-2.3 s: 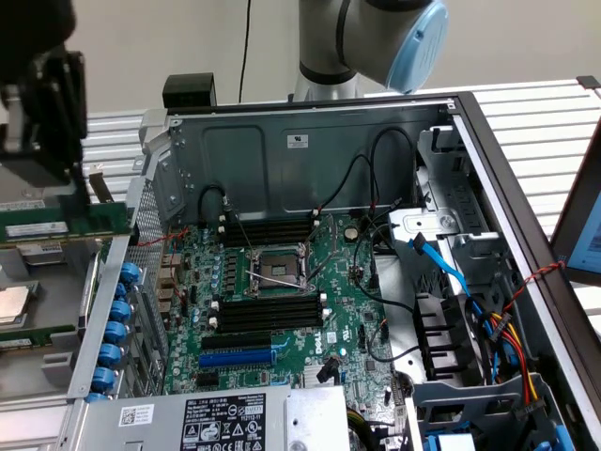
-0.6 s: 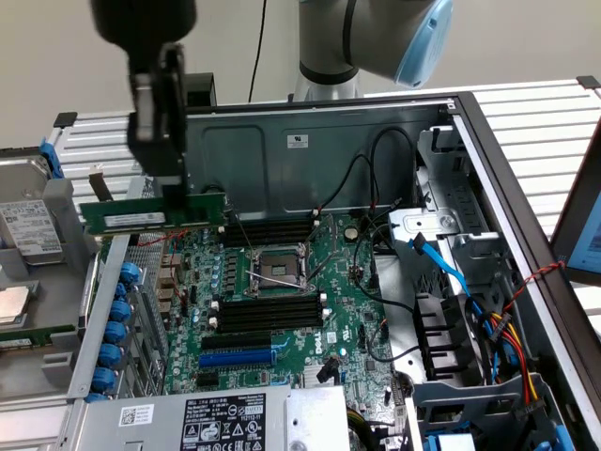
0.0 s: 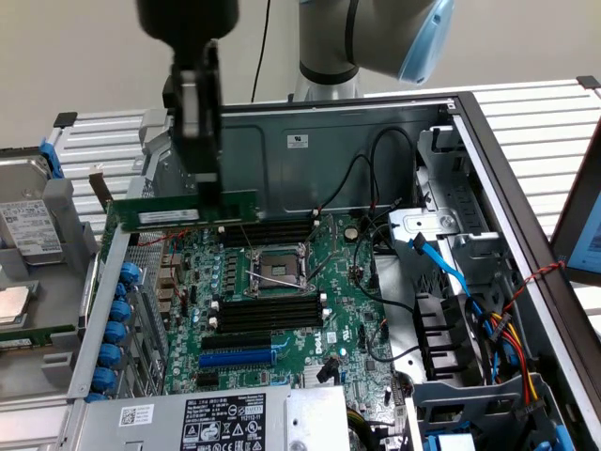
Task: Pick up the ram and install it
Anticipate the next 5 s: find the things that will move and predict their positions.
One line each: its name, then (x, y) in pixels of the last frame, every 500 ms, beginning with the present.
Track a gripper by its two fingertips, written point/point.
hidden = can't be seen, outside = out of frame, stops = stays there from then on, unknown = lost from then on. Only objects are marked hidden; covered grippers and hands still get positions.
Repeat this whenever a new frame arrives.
green RAM stick: (186, 210) (214, 208) (234, 202) (248, 195) (249, 192) (250, 191) (250, 191) (250, 191) (254, 196) (258, 203) (261, 211)
black robot gripper: (209, 207)/(211, 201) (237, 204)/(238, 198) (257, 198)/(257, 193) (271, 191)/(271, 186) (273, 187)/(273, 182) (273, 186)/(273, 181) (273, 186)/(273, 181) (273, 186)/(273, 181) (277, 191)/(277, 187) (281, 199)/(281, 194) (283, 207)/(283, 202)

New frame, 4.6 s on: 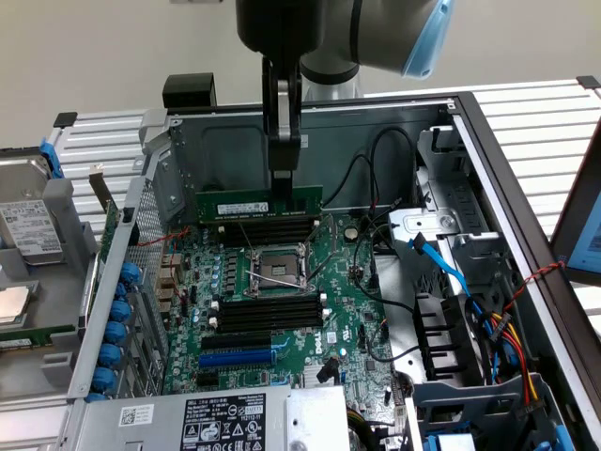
green RAM stick: (259, 205) (262, 212) (263, 220) (264, 227) (265, 235) (265, 242) (267, 249) (267, 255) (267, 260) (267, 264) (266, 271)
black robot gripper: (282, 200)/(282, 195) (283, 208)/(283, 204) (285, 216)/(285, 212) (285, 224)/(285, 219) (285, 231)/(285, 227) (285, 239)/(285, 234) (286, 246)/(286, 241) (286, 253)/(286, 248) (286, 258)/(286, 253) (286, 262)/(286, 257) (285, 269)/(285, 265)

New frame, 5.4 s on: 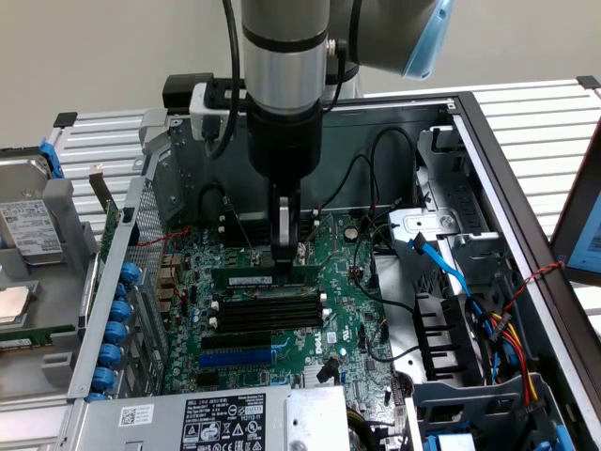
green RAM stick: (265, 277) (265, 282) (265, 288) (266, 293) (266, 297) (267, 299) (267, 301) (268, 302) stops
black robot gripper: (284, 275)/(284, 271) (284, 280)/(284, 276) (284, 286)/(284, 281) (284, 291)/(284, 286) (285, 296)/(285, 291) (285, 298)/(285, 294) (285, 300)/(285, 295) (286, 301)/(286, 297) stops

